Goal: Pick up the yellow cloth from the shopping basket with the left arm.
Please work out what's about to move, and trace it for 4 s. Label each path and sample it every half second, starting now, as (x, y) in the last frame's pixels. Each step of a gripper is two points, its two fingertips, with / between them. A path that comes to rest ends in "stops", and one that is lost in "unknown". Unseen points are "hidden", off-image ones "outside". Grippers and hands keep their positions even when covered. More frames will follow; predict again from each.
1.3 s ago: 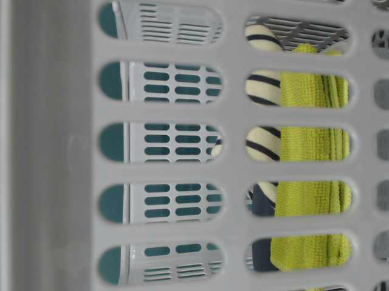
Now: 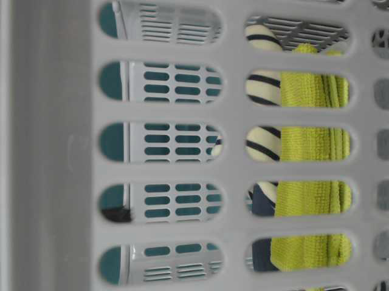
yellow cloth: (313, 165) (313, 165) (314, 165) (250, 165) (106, 167) hidden hidden hidden hidden
black robot gripper: (131, 215)/(129, 219) (251, 173)/(247, 188) (321, 156)/(314, 175) (270, 154)/(263, 172) (107, 152)/(103, 165) outside outside outside outside

